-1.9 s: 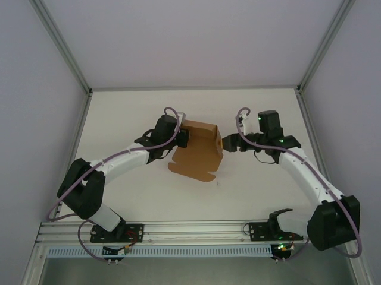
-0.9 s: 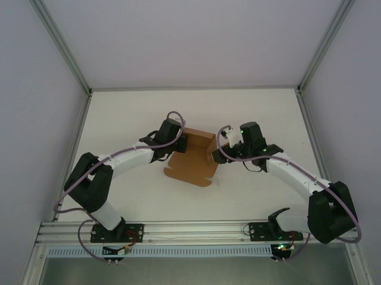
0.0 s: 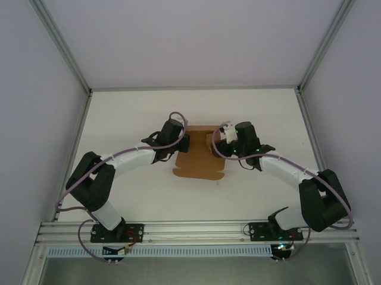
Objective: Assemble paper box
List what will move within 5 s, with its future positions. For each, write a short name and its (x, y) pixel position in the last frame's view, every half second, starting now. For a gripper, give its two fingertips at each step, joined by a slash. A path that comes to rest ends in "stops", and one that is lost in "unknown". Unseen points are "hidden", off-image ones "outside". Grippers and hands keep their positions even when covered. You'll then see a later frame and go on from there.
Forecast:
brown cardboard box: (200, 152) (205, 148) (210, 145) (213, 144) (211, 145) (213, 144) (213, 143) (211, 146) (204, 154) (197, 163) (187, 168)
robot's left gripper: (187, 137)/(187, 137) (187, 137)/(187, 137) (192, 135)/(192, 135) (191, 135)/(192, 135) (192, 135)/(192, 135) (192, 134)/(192, 134) (191, 134)/(191, 134) (190, 133)/(191, 133) (190, 134)/(190, 134) (193, 134)/(193, 134) (184, 150)/(184, 150)
robot's right gripper: (212, 144)/(222, 140) (218, 136)/(222, 135) (228, 129)/(229, 129) (225, 128)/(233, 128) (225, 128)/(227, 127) (229, 124)/(230, 124) (227, 122)/(228, 122) (225, 128)/(233, 127) (218, 132)/(235, 130) (234, 124)/(258, 127) (245, 134)/(269, 138)

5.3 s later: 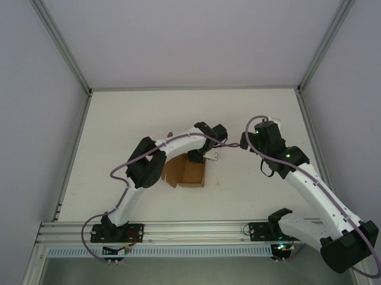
brown cardboard box: (185, 166) (193, 164) (193, 164) (192, 162) (185, 152) (189, 148) (194, 147) (194, 147) (194, 147) (196, 145) (197, 133)
robot's left gripper: (193, 152)/(193, 152) (198, 144)/(197, 154) (199, 120)/(203, 143) (127, 122)/(151, 123) (125, 135)/(148, 132) (124, 134)/(148, 130) (148, 132)/(168, 137) (166, 124)/(178, 140) (175, 127)/(179, 137) (177, 134)/(177, 134) (180, 122)/(180, 122)
robot's right gripper: (248, 136)/(271, 140) (246, 136)/(269, 140) (256, 133)/(279, 139) (210, 152)/(225, 145) (195, 150)/(200, 147) (209, 148)/(210, 148) (206, 150)/(222, 150) (210, 136)/(224, 123) (213, 138)/(217, 131) (216, 134)/(216, 133) (216, 119)/(217, 119)

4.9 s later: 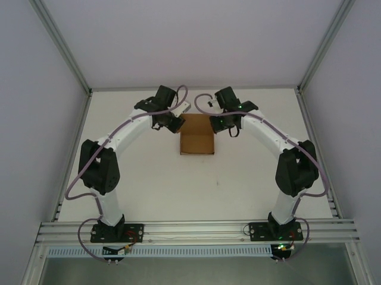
brown cardboard box: (197, 134) (196, 131) (198, 134) (199, 139) (195, 145) (192, 150) (193, 148) (192, 145) (192, 143) (196, 143) (202, 143)
robot's left gripper: (179, 121)/(179, 121) (180, 117)/(180, 117) (185, 124)/(185, 124) (179, 133)/(189, 134) (163, 128)/(183, 125) (172, 137)/(186, 133) (174, 144)/(185, 142) (178, 142)/(185, 140) (177, 142)/(181, 140) (176, 142)/(181, 139) (172, 120)/(189, 127)
robot's right gripper: (217, 122)/(217, 122) (213, 119)/(213, 119) (215, 127)/(215, 127) (216, 136)/(216, 136) (214, 145)/(216, 145) (209, 150)/(212, 149) (208, 162)/(222, 157) (214, 149)/(233, 151) (205, 136)/(221, 143) (198, 135)/(204, 139) (207, 131)/(212, 137)

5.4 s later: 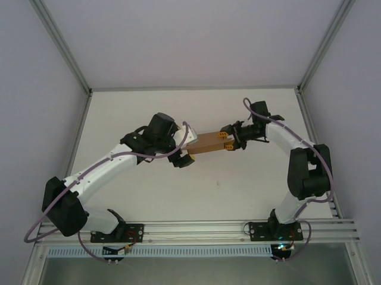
brown cardboard box: (207, 143) (206, 143) (206, 143) (204, 150) (200, 161) (199, 162) (199, 162) (199, 161) (200, 160) (200, 160) (197, 161)
robot's left gripper: (183, 133)/(192, 154) (187, 133)/(192, 153) (192, 138)/(193, 147) (191, 144)/(192, 153) (188, 160)/(188, 166) (188, 159)/(189, 165) (188, 159)/(189, 165) (187, 159)/(188, 165) (188, 157)/(190, 163) (189, 157)/(190, 163) (188, 151)/(193, 163)
robot's right gripper: (218, 136)/(221, 144) (216, 136)/(219, 145) (216, 136)/(219, 147) (228, 127)/(238, 143) (226, 140)/(240, 135) (217, 154)/(225, 146) (219, 150)/(221, 148) (217, 149)/(217, 149) (218, 148)/(218, 148) (218, 149)/(218, 149) (214, 150)/(214, 150)

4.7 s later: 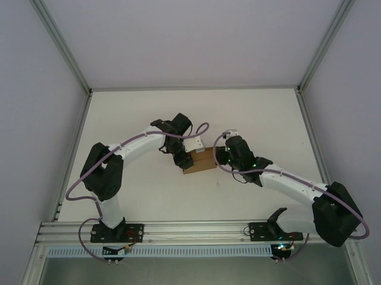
robot's left gripper: (188, 156)/(191, 163) (187, 143)/(194, 158) (169, 147)/(176, 153) (172, 151)/(177, 155) (175, 153)/(175, 153) (177, 150)/(177, 150) (178, 149)/(178, 149) (178, 151)/(178, 151) (179, 151)/(179, 151) stops
robot's right gripper: (218, 148)/(218, 148) (213, 150)/(213, 150) (214, 151)/(214, 151) (213, 150)/(213, 150) (213, 151)/(213, 151) (213, 153)/(213, 153) (214, 153)/(214, 153) (214, 154)/(214, 154) (210, 158)/(215, 158) (213, 142)/(226, 144) (217, 149)/(226, 151)

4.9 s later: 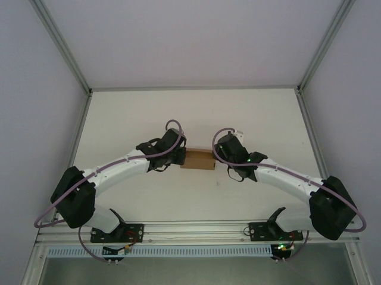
brown cardboard box: (198, 159) (196, 159) (194, 159) (193, 159) (193, 159) (192, 158) (191, 159) stops
robot's left gripper: (180, 151)/(181, 151) (175, 147)/(190, 150) (164, 148)/(180, 146) (171, 151)/(179, 150) (175, 151)/(178, 151) (176, 148)/(178, 149) (174, 147)/(185, 148) (163, 144)/(181, 143) (159, 151)/(172, 149) (168, 152)/(172, 150) (165, 153)/(173, 151)
robot's right gripper: (217, 148)/(226, 150) (214, 148)/(223, 151) (213, 148)/(221, 151) (212, 149)/(220, 150) (211, 150)/(218, 149) (211, 150)/(216, 148) (208, 149)/(216, 147) (204, 147)/(217, 145) (203, 152)/(214, 150) (204, 152)/(214, 151) (205, 153)/(217, 151)

